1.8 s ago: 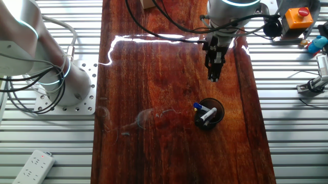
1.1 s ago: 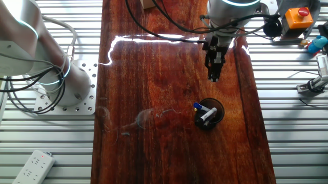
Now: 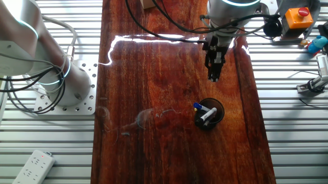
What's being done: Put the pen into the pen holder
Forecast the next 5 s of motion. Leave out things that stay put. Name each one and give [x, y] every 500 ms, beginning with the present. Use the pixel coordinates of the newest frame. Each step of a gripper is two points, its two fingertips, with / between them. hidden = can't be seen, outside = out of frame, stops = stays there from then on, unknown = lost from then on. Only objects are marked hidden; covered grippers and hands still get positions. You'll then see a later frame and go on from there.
gripper: [209, 51]/[211, 78] [208, 53]/[211, 78] [207, 61]/[210, 72] [209, 66]/[209, 67] [209, 66]/[209, 66] [212, 64]/[212, 64] [221, 59]/[221, 59] [231, 52]/[231, 52] [235, 46]/[235, 46] [236, 42]/[236, 42] [233, 41]/[233, 41]

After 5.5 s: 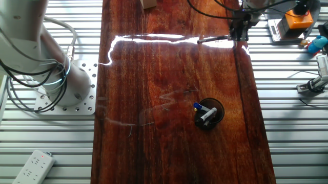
gripper: [230, 40]/[230, 40] [226, 38]/[226, 38] [224, 41]/[224, 41] [224, 41]/[224, 41] [224, 41]/[224, 41] [224, 41]/[224, 41] [224, 41]/[224, 41] [223, 41]/[223, 41] [223, 43]/[223, 43] [222, 43]/[222, 43] [220, 44]/[220, 44]

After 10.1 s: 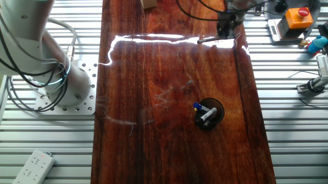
dark pen: [215, 39] [215, 39] [215, 39] [215, 39] [215, 39] [215, 39] [215, 39] [215, 40] [217, 41] [221, 42] [222, 49]
gripper: [216, 38]/[216, 38] [214, 35]/[215, 37] [210, 33]/[212, 42] [208, 36]/[209, 41] [208, 38]/[209, 42] [206, 39]/[207, 43] [206, 39]/[207, 44] [206, 41]/[207, 42] [208, 40]/[208, 42] [213, 46]/[214, 47] [214, 51]/[214, 53]

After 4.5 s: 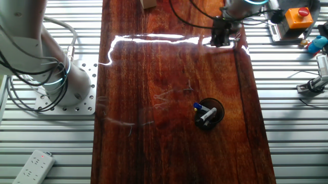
dark pen: [221, 42] [222, 49] [224, 55] [221, 62] [220, 63] [220, 66] [221, 68] stops
gripper: [212, 43]/[212, 45] [213, 49]/[214, 51] [215, 56]/[215, 58] [214, 64]/[215, 66] [212, 67]/[212, 69] [209, 71]/[209, 73] [211, 71]/[212, 73] stops

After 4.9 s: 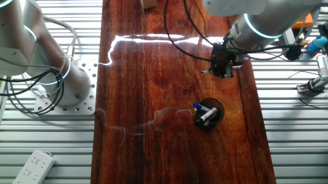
dark pen: [222, 70] [220, 70] [216, 77] [210, 85] [205, 91] [203, 96] [204, 103] [204, 109] [205, 108] [206, 108] [208, 111]
gripper: [211, 71]/[212, 73] [210, 71]/[211, 73] [207, 77]/[207, 78] [201, 87]/[202, 89] [197, 93]/[197, 95] [193, 100]/[193, 102] [192, 108]/[192, 111] [197, 110]/[197, 112] [197, 109]/[197, 112] [198, 109]/[198, 112] [199, 107]/[200, 113]

